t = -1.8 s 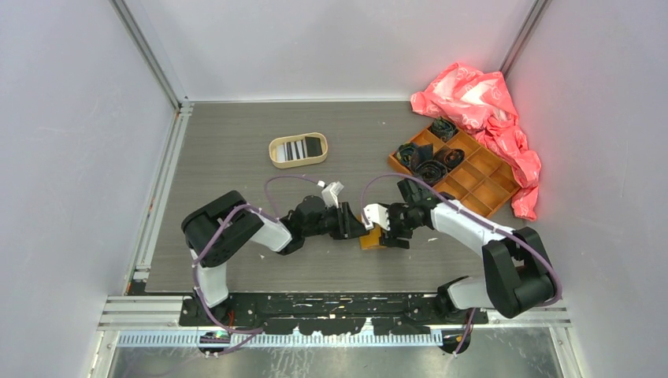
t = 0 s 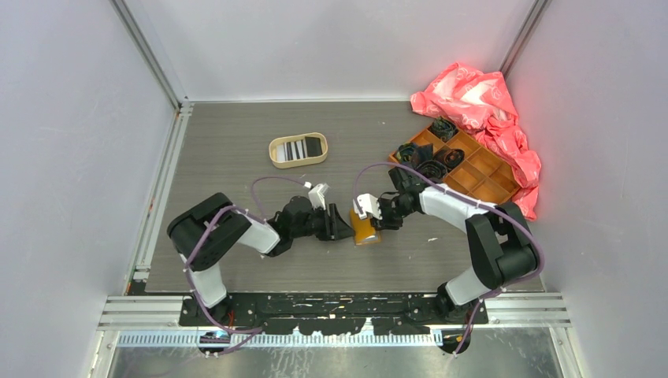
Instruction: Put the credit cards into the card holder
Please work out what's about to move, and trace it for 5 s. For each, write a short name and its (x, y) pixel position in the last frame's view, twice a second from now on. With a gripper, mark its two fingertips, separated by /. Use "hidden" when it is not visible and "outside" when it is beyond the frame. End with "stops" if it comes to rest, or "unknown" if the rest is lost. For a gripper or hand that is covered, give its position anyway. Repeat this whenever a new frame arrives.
orange card holder: (364, 228) (367, 227) (372, 225) (375, 224) (377, 225) stops
robot's left gripper: (347, 231)/(354, 231) (363, 212)/(369, 214) (367, 219)/(371, 220) (365, 221)/(369, 222) (375, 220)/(379, 221) (369, 221)/(373, 222) (370, 223)/(374, 224) (374, 228)/(379, 230) (368, 227)/(374, 230) (356, 229)/(362, 232) (361, 241)/(366, 244)
robot's right gripper: (377, 228)/(375, 221) (378, 222)/(377, 219) (382, 222)/(382, 218) (383, 226)/(382, 222) (384, 227)/(384, 223) (384, 231)/(383, 226) (388, 240)/(386, 233) (396, 234)/(394, 227) (394, 220)/(396, 216) (396, 227)/(396, 226) (377, 216)/(378, 215)

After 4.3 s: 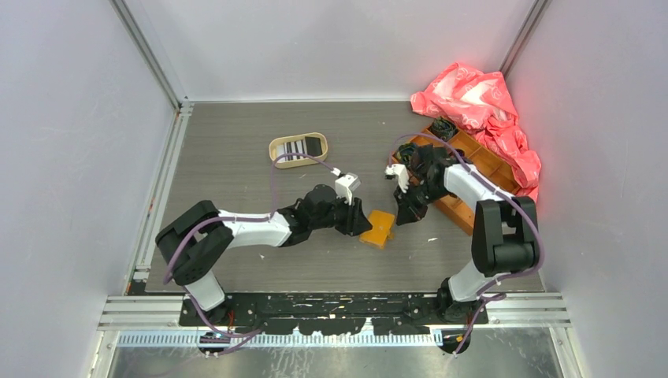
orange card holder: (378, 229) (374, 229) (371, 229) (371, 229) (371, 231) (371, 233) (371, 243) (370, 243) (369, 243) (366, 243) (364, 242)
robot's left gripper: (365, 222)/(372, 226) (357, 234)/(362, 237) (362, 247)/(367, 250) (347, 213)/(363, 229) (350, 213)/(364, 222) (363, 218)/(364, 219) (358, 234)/(358, 234) (355, 234)/(356, 233) (353, 233)/(354, 233) (349, 233)/(350, 233) (348, 233)/(349, 233)
robot's right gripper: (397, 223)/(397, 222) (391, 226)/(391, 225) (369, 203)/(370, 201) (379, 206)/(390, 182) (383, 217)/(392, 205) (384, 218)/(393, 208) (382, 231)/(387, 217) (376, 239)/(378, 224) (378, 229)/(378, 229) (373, 229)/(373, 229) (366, 232)/(366, 232)

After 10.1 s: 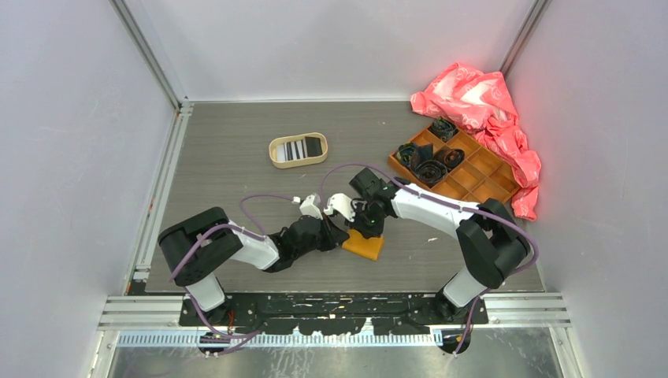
orange card holder: (363, 242) (362, 243) (361, 244) (360, 246) (360, 246) (360, 246) (361, 246) (361, 246) (352, 245) (337, 243) (322, 241)
robot's left gripper: (347, 235)/(348, 234) (347, 235)/(348, 234) (345, 235)/(346, 235) (342, 236)/(344, 236) (324, 234)/(329, 234) (302, 227)/(309, 226) (290, 230)/(298, 230) (289, 232)/(297, 232) (296, 236)/(309, 236) (281, 218)/(296, 213) (259, 205)/(273, 196)
robot's right gripper: (365, 237)/(365, 237) (365, 237)/(365, 236) (363, 237)/(363, 237) (362, 239)/(362, 239) (362, 239)/(362, 239) (362, 240)/(362, 240) (362, 242)/(362, 242) (363, 244)/(363, 244) (363, 244)/(366, 227) (387, 250)/(389, 237) (349, 252)/(352, 238)

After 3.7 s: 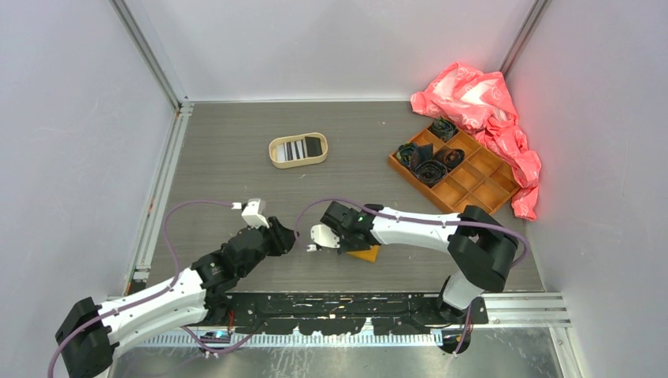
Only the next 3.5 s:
orange card holder: (361, 246) (346, 245) (331, 243) (316, 241) (301, 239) (285, 237) (279, 236) (279, 236)
wooden compartment tray: (455, 171) (455, 174) (455, 177) (455, 179) (455, 182) (455, 185) (457, 191) (458, 195)
robot's left gripper: (289, 232)/(297, 232) (299, 240)/(313, 241) (270, 212)/(285, 204) (251, 204)/(266, 195) (265, 215)/(279, 205) (261, 182)/(275, 170) (267, 166)/(281, 156) (252, 164)/(273, 155)
robot's right gripper: (362, 242)/(362, 241) (371, 237)/(375, 219) (386, 254)/(387, 240) (313, 230)/(318, 217) (406, 190)/(427, 173) (417, 190)/(420, 187) (423, 220)/(439, 206) (431, 176)/(461, 163)

